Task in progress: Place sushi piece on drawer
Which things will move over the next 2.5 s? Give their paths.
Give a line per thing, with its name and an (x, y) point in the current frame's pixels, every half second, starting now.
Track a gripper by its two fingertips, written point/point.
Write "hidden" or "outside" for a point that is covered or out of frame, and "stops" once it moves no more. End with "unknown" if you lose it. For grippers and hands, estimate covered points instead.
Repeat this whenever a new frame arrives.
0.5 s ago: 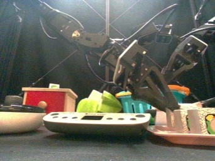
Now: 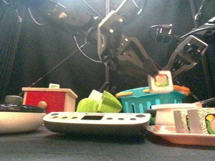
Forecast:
white square toy sushi piece: (161, 82) (104, 67) (68, 72) (55, 87) stops
left gripper: (154, 77)/(159, 73) (99, 63)/(103, 59) (64, 69)/(68, 66) (51, 84)/(55, 82) (50, 86)/(53, 83) (49, 87)/(52, 84)

